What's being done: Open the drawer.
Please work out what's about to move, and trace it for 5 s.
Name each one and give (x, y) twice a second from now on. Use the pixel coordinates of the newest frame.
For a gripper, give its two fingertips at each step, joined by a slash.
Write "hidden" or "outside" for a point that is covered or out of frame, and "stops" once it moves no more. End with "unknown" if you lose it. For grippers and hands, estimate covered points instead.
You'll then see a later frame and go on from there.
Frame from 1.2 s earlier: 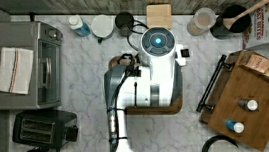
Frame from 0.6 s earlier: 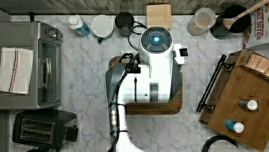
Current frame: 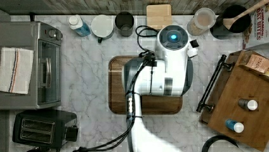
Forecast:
wooden drawer with black handle: (235, 97) (235, 97) (235, 97) (235, 97) (235, 97) (235, 97) (235, 97) (235, 97) (235, 97) (234, 96) (228, 94)
gripper: (176, 71)/(157, 63) (204, 76)/(186, 66) (231, 82)/(214, 70) (229, 83)/(213, 72) (220, 76)/(204, 66) (215, 77)/(199, 68) (215, 81)/(199, 72) (215, 81)/(199, 73) (214, 84)/(199, 76) (209, 87)/(195, 79) (209, 86)/(195, 77)

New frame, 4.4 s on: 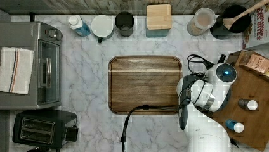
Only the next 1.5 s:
wooden drawer with black handle: (235, 97) (230, 94) (224, 92) (219, 89)
gripper: (210, 87)/(195, 79) (210, 86)/(195, 77) (203, 83)/(188, 75) (193, 79)/(179, 70)

